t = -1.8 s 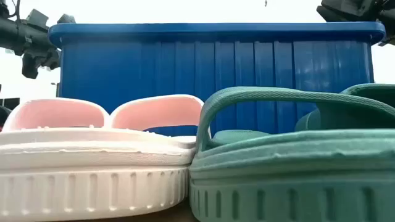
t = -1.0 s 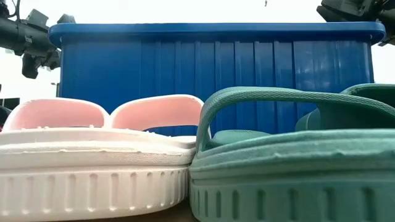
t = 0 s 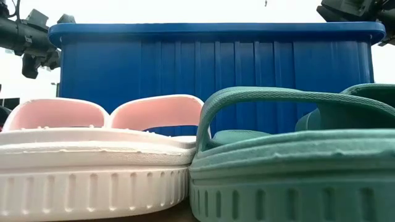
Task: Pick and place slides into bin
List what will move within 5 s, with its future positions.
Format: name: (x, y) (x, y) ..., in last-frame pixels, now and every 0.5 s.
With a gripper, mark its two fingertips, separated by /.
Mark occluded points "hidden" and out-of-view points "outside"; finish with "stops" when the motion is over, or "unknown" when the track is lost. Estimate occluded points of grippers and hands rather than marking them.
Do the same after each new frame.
robot's left gripper: (81, 59)/(86, 53) (81, 59)/(86, 53) (81, 59)/(86, 53) (87, 56)/(91, 51) (99, 47)/(100, 41) (100, 34)/(98, 26) (96, 21)/(94, 11) (96, 9)/outside outside outside outside
robot's right gripper: outside/(306, 4) outside/(306, 4) outside/(306, 4) outside/(306, 4) outside/(306, 4) outside/(306, 3) outside/(306, 0) outside outside outside outside

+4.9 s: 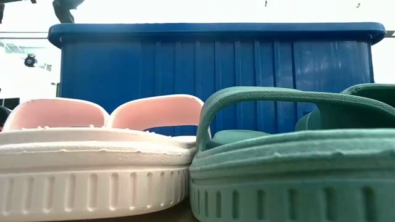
robot's left gripper: outside (100, 2)/outside stops

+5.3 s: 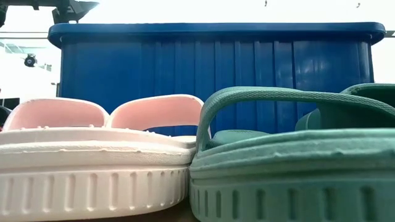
dark slide sandal: hidden hidden (383, 1) hidden hidden hidden (258, 7) (265, 23) hidden hidden hidden
robot's right gripper: outside outside outside outside outside outside outside (255, 12)/(255, 12) (248, 32)/(248, 32) (249, 46)/(249, 46) (258, 56)/(258, 56)

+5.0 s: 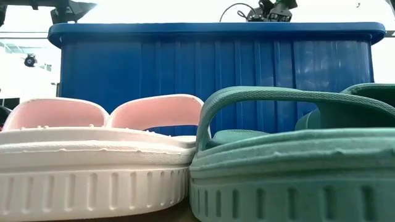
robot's right gripper: (257, 56)/(257, 56) (271, 68)/(271, 68) (273, 79)/(273, 79) (273, 90)/(273, 90) (273, 90)/(273, 90) (272, 89)/(272, 89) (274, 92)/(273, 93) (273, 93)/(273, 95) (256, 72)/(256, 74) outside/(243, 1) outside

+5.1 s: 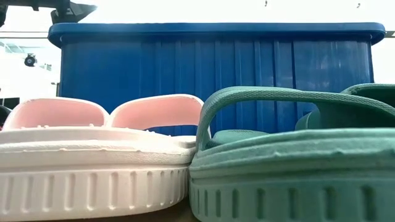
dark slide sandal: hidden hidden hidden hidden hidden hidden hidden (376, 4) (367, 4) hidden hidden

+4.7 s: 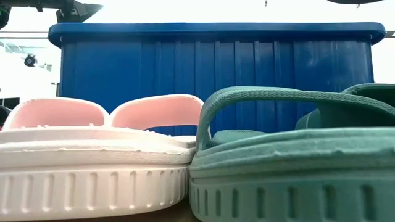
dark slide sandal: (354, 1) hidden hidden hidden (349, 26) hidden hidden (233, 11) (253, 22) (267, 30) hidden
robot's right gripper: outside outside outside outside outside outside outside outside (243, 17)/(243, 17) (252, 49)/(252, 49) (260, 69)/(260, 69)

